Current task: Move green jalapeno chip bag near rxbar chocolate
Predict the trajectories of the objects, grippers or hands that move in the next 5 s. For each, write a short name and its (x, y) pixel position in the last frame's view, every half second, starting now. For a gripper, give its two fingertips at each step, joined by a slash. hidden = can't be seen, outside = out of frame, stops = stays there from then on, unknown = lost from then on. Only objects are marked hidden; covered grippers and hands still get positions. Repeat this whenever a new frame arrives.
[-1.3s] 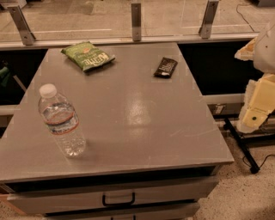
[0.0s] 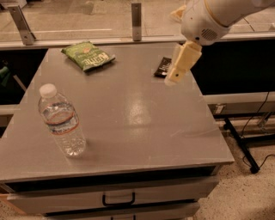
green jalapeno chip bag: (87, 56) (87, 56) (87, 56) (87, 56) (87, 56) (87, 56) (87, 56) (87, 56) (84, 53) (84, 52) (87, 49)
robot gripper with yellow fingers: (170, 83)/(171, 15) (151, 79)/(153, 12) (137, 72)/(140, 9) (112, 61)/(120, 7) (91, 55)/(104, 9) (86, 62)/(104, 23) (83, 70)/(101, 37) (85, 72)/(102, 43) (86, 70)/(99, 51) (89, 66)/(95, 57) (95, 58)/(96, 55)

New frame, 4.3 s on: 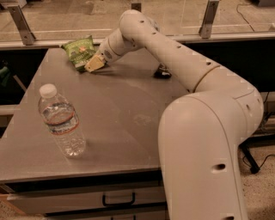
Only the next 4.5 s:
green jalapeno chip bag: (83, 53) (86, 50) (92, 41) (103, 29) (113, 32) (123, 41) (132, 51) stops
robot gripper with yellow fingers: (87, 69)/(94, 58) (93, 61)/(96, 56) (101, 45)/(102, 42) (112, 34)/(113, 31) (122, 36)/(123, 33) (130, 46)/(132, 43) (139, 55)/(140, 52) (140, 65)/(148, 42) (144, 64)/(159, 31) (149, 59)/(166, 23)

